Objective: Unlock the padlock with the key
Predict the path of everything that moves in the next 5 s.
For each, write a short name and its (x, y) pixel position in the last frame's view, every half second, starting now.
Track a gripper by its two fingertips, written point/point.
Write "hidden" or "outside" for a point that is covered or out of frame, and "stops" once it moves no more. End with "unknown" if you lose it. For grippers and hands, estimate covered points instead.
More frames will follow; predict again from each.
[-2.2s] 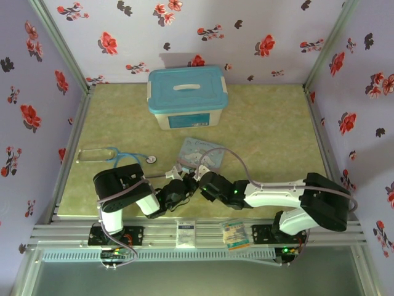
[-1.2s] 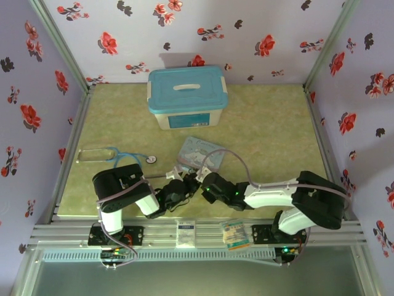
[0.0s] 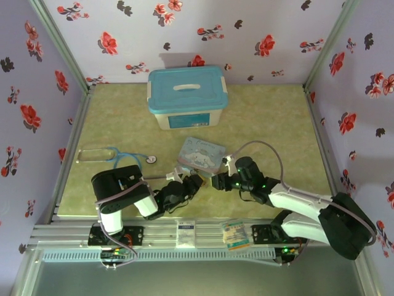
robot's right gripper: (211, 179)/(217, 176) (207, 189)/(213, 183) (204, 187)/(206, 183) (203, 182)/(204, 182) (201, 185)/(202, 185) (203, 188)/(204, 188) (204, 188)/(204, 187) (205, 188)/(206, 187) (205, 185)/(210, 184) (215, 180)/(221, 179) (221, 176)/(228, 175)

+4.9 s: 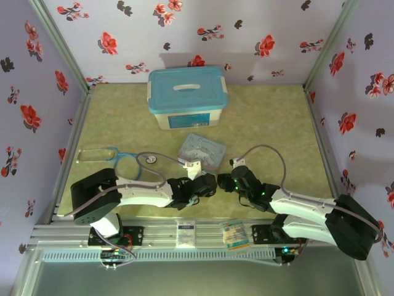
brass padlock: hidden hidden hidden (197, 177) (196, 176) (196, 174) (196, 173) (196, 172) (199, 173) (207, 176) (212, 175)
robot's left gripper: (203, 179)/(212, 178) (201, 181)/(208, 180) (197, 183)/(204, 182) (188, 183)/(202, 184) (163, 155)/(179, 152) (172, 151)/(186, 151) (177, 150)/(189, 150) (179, 150)/(189, 150) (180, 151)/(189, 150) (186, 158)/(193, 157) (188, 166)/(195, 165)
robot's right gripper: (220, 176)/(226, 175) (225, 177)/(232, 177) (226, 178)/(233, 178) (222, 178)/(230, 178) (200, 180)/(211, 179) (196, 177)/(206, 176) (197, 174)/(205, 174) (199, 177)/(207, 176) (201, 177)/(207, 177) (208, 181)/(213, 181) (214, 181)/(218, 182)

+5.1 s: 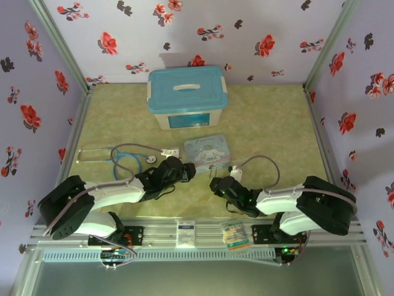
light blue cartoon tin box: (207, 154) (208, 150) (206, 147) (203, 146) (200, 147) (201, 147) stops
brass padlock: (213, 175) (212, 171) (211, 169) (211, 168) (212, 167) (218, 163) (221, 163) (222, 162) (228, 158) (234, 158) (239, 161)
small metal key: hidden hidden hidden hidden (209, 176) (215, 171) (218, 170) (219, 169) (226, 165) (233, 164) (237, 168)
robot's left gripper: (185, 167)/(193, 166) (204, 147)/(213, 149) (204, 151)/(212, 154) (203, 153)/(210, 155) (202, 155)/(208, 157) (203, 156)/(210, 158) (203, 156)/(210, 158) (200, 156)/(207, 159) (202, 157)/(208, 159) (202, 157)/(208, 159) (187, 154)/(200, 159)
robot's right gripper: (214, 180)/(218, 182) (211, 175)/(215, 178) (208, 171)/(210, 174) (209, 169)/(210, 172) (210, 167)/(211, 170) (216, 163)/(218, 166) (222, 161)/(223, 164) (221, 160)/(222, 164) (225, 158)/(225, 162) (238, 154)/(240, 159) (232, 158)/(235, 161)

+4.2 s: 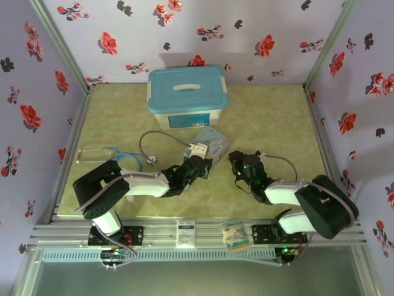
brass padlock: (231, 155) (236, 159) (241, 163) (245, 166) (252, 170) (255, 172) stops
small metal key: (231, 162) (235, 166) (238, 169) (243, 173) (251, 176) (255, 180) stops
robot's left gripper: (202, 157)/(208, 159) (198, 158)/(206, 161) (178, 155)/(195, 161) (173, 170)/(194, 175) (160, 167)/(180, 168) (162, 167)/(182, 168) (161, 162)/(180, 162) (155, 156)/(175, 156) (147, 144)/(169, 143) (101, 147)/(123, 143) (103, 144)/(125, 140)
robot's right gripper: (231, 153)/(232, 158) (234, 147)/(237, 151) (235, 161)/(240, 164) (240, 168)/(245, 171) (248, 174)/(254, 175) (251, 175)/(257, 176) (253, 176)/(259, 176) (253, 175)/(262, 175) (252, 152)/(274, 156) (269, 143)/(290, 148) (274, 137)/(295, 144)

